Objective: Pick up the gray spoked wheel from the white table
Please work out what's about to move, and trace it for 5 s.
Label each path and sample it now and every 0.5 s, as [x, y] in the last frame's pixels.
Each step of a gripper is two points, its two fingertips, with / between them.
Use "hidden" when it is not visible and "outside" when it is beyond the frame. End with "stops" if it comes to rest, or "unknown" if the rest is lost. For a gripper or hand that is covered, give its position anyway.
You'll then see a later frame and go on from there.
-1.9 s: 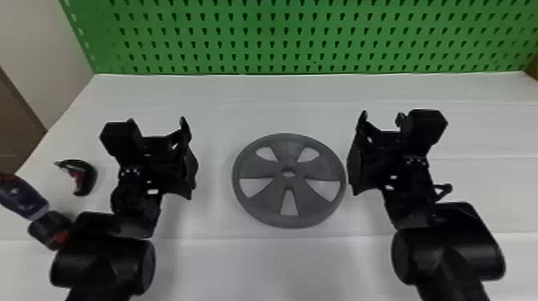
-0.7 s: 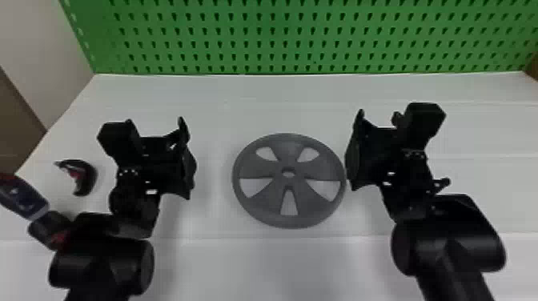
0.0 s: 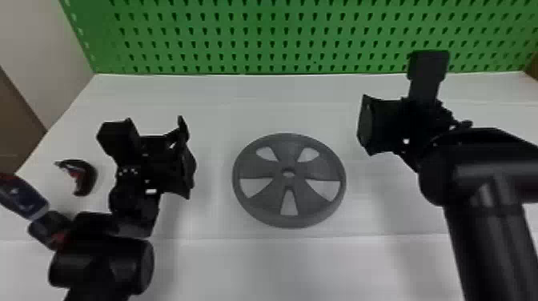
robot's right gripper: [370, 101]/[401, 102] [381, 117]/[412, 118] [372, 132]/[401, 134] [373, 137]/[401, 139] [377, 152]/[404, 154] [373, 174]/[400, 174] [373, 178]/[400, 179] [374, 180]/[401, 179] [374, 172]/[403, 170] [351, 174]/[379, 174] [335, 180]/[363, 176]

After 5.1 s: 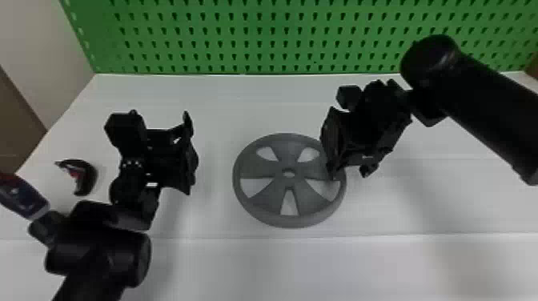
robot's right gripper: [333, 180]/[360, 176] [329, 182]/[356, 177] [330, 182]/[357, 178] [331, 179]/[360, 181] [329, 171]/[358, 179] [331, 174]/[360, 182] [330, 175]/[359, 183] [329, 180]/[357, 189] [326, 190]/[355, 200] [320, 183]/[360, 199] [323, 186]/[363, 201]

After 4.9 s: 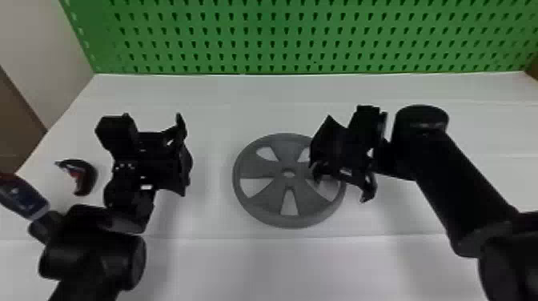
gray spoked wheel: [289, 179] [289, 179] [289, 179] [289, 179] [289, 179] [289, 179] [288, 177] [291, 169] [294, 161] [297, 156] [306, 144]
robot's right gripper: [322, 185]/[362, 201] [330, 189]/[359, 199] [334, 189]/[355, 197] [332, 191]/[350, 198] [333, 192]/[349, 198] [339, 195]/[344, 197] [339, 195]/[344, 197] [341, 191]/[345, 192] [346, 178]/[351, 180] [350, 172]/[355, 174] [360, 162]/[365, 163]

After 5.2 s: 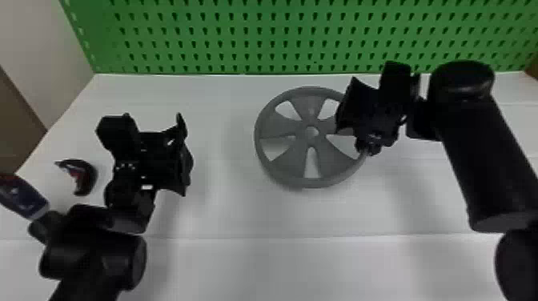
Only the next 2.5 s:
gray spoked wheel: [312, 136] [312, 108] [314, 91] [313, 91] stops
robot's right gripper: [364, 150]/[368, 152] [363, 122]/[368, 123] [367, 103]/[371, 104] [366, 94]/[371, 94] [371, 100]/[377, 101] [369, 102]/[374, 102]

